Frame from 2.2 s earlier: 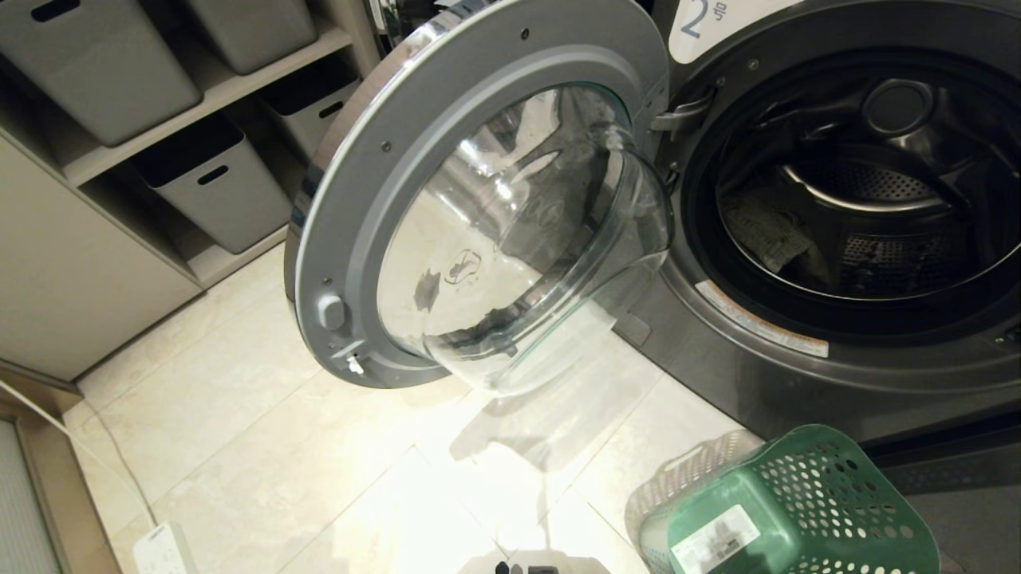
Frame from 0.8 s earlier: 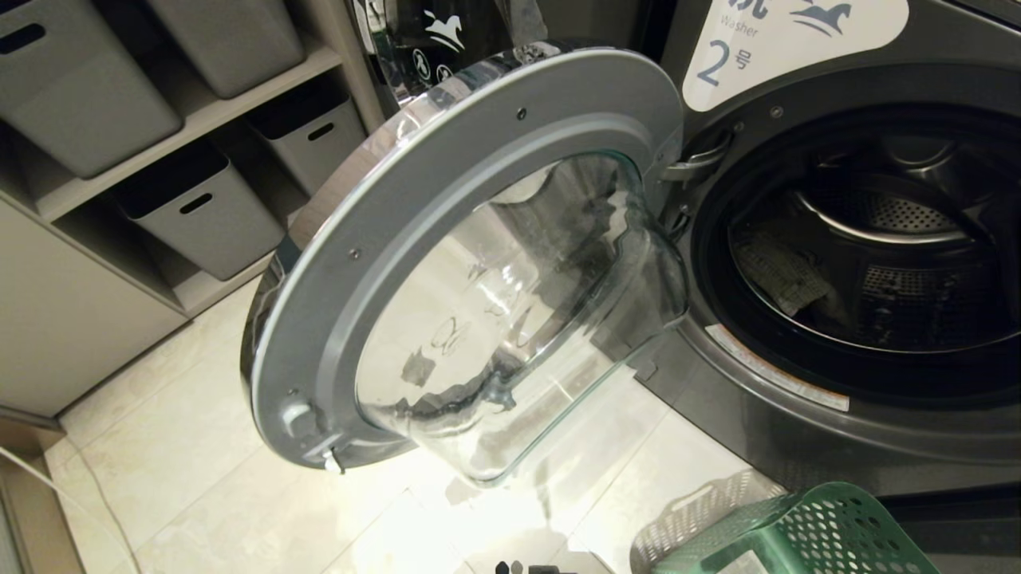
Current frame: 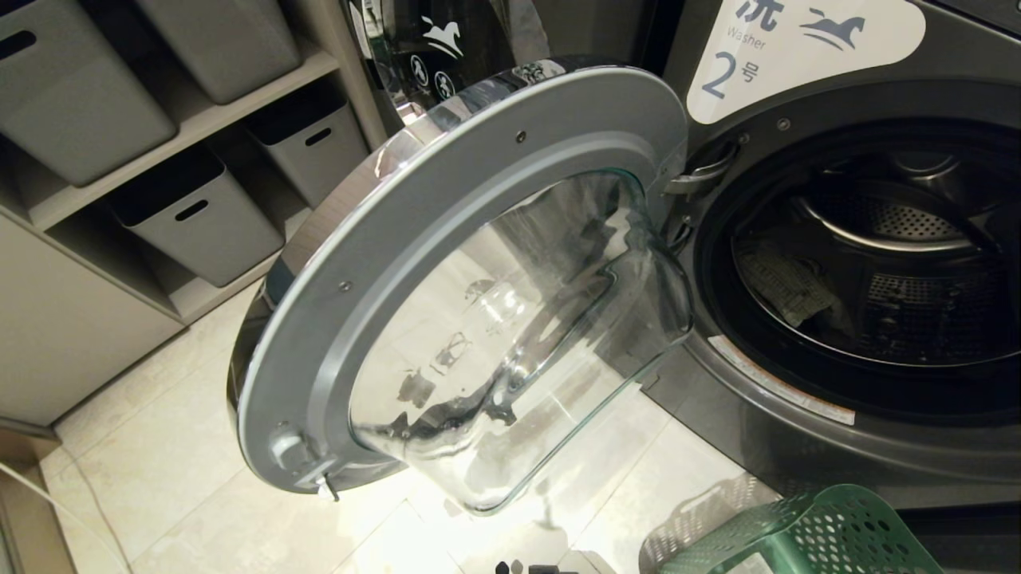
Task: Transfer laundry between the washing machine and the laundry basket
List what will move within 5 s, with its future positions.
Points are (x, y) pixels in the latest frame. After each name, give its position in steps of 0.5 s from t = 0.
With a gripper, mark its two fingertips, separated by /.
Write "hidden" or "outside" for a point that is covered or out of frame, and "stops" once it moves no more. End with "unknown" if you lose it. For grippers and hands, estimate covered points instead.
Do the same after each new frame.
robot's right gripper: outside outside (1019, 534)/(1019, 530) (872, 526)/(874, 522) (777, 482)/(779, 481) (745, 404)/(748, 404) (771, 367)/(774, 367) (791, 336)/(794, 336) (803, 308)/(806, 308) (814, 307)/(816, 308) (823, 306)/(826, 306)

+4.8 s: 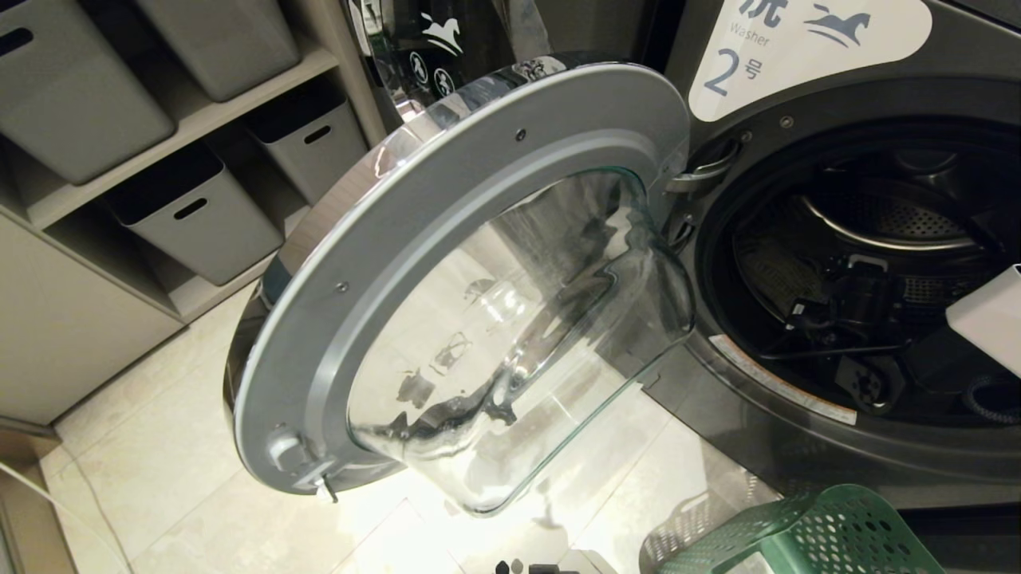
robot's right gripper: (822, 304)/(825, 305) (811, 302)/(814, 303) (797, 307)/(799, 308) (794, 292)/(796, 293) (793, 289)/(795, 290) (801, 279)/(803, 280) (804, 274)/(806, 275) (802, 268)/(834, 283) (808, 289)/(858, 319) (786, 287)/(834, 322) (774, 276)/(820, 313)

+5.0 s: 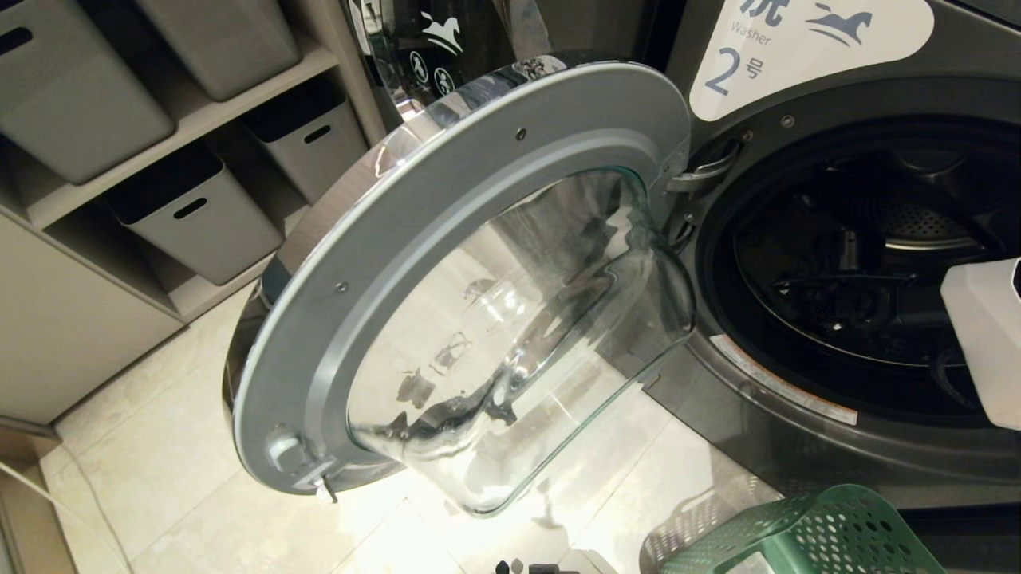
grey denim garment: (785, 282) (785, 282) (785, 282) (795, 282) (812, 281) (844, 295) (844, 320) (836, 341) (842, 372) (858, 423) (872, 460)
robot's right gripper: (774, 276)/(820, 313) (763, 261)/(804, 297) (774, 261)/(798, 282) (789, 268)/(791, 270) (819, 248)/(822, 250) (901, 243)/(904, 245) (899, 285)/(903, 288) (855, 327)/(859, 328) (879, 384)/(885, 385) (953, 506)/(958, 505) outside

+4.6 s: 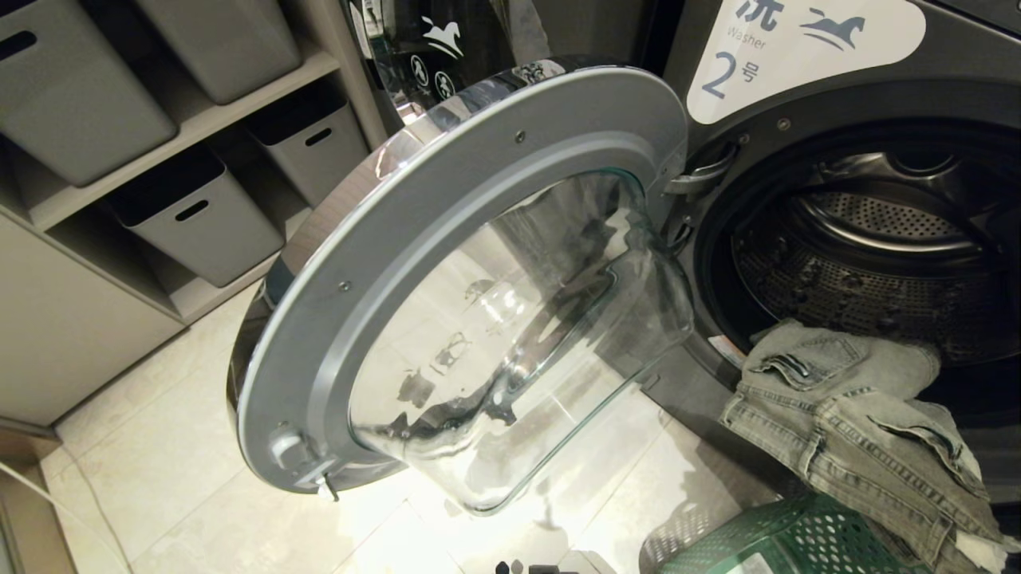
grey denim garment: (862, 434) (874, 466) (886, 493) (892, 482) (911, 491) (908, 505) (892, 515) (871, 520) (850, 523) (831, 524) (830, 527)
robot's right gripper: (968, 527)/(974, 526) outside outside outside outside outside outside outside outside outside outside

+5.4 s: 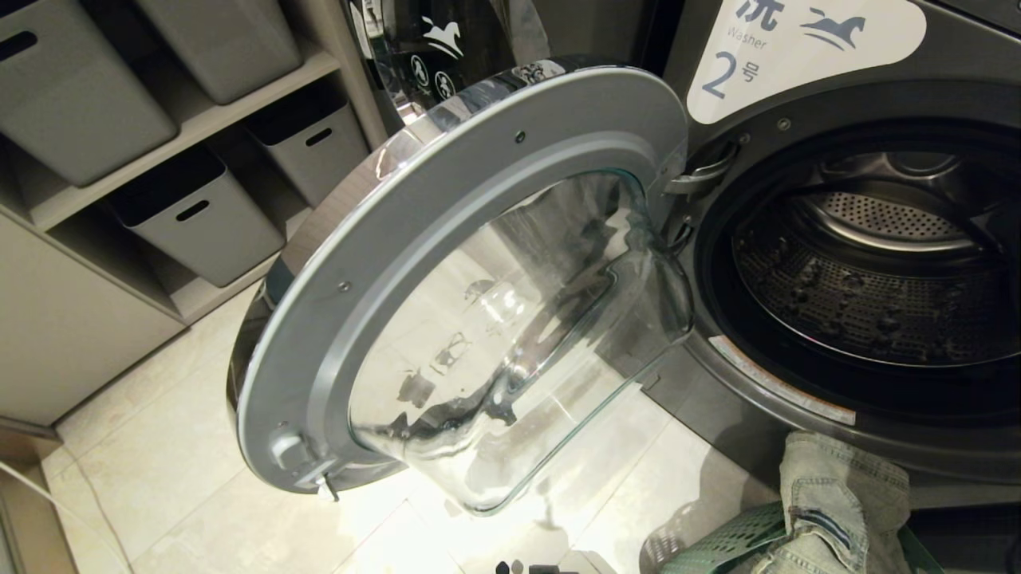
grey denim garment: (834, 531) (851, 539) (860, 542) (858, 544) (857, 545) (828, 551) (787, 567) (779, 566) stops
robot's right gripper: outside outside outside outside outside outside outside outside outside outside (821, 572)/(823, 571)

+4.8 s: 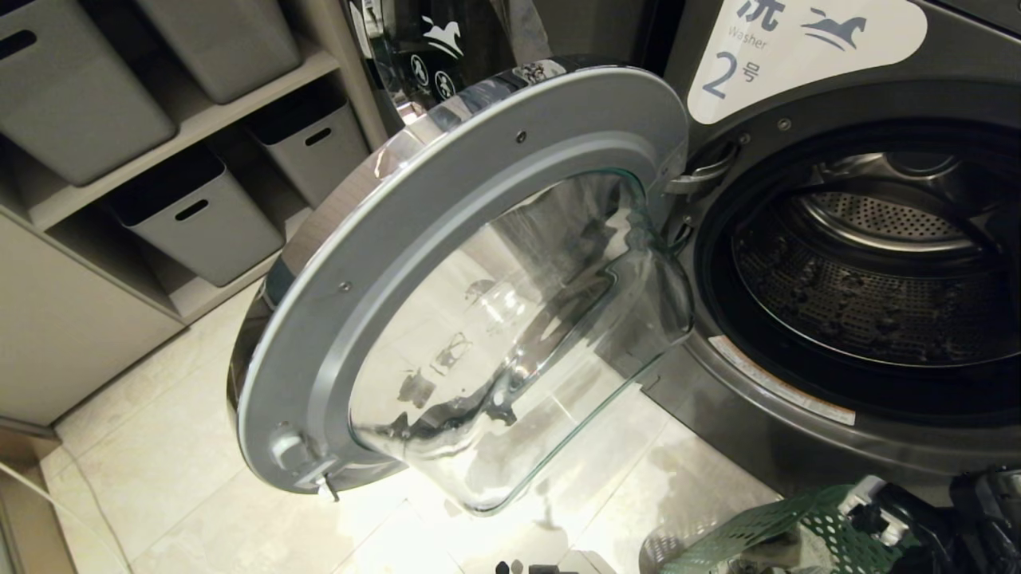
grey denim garment: (779, 566) (779, 566) (779, 566) (779, 566) (779, 566) (779, 566) (779, 566) (767, 549) (750, 520) stops
robot's right gripper: outside (892, 560)/(895, 558) outside outside outside stops

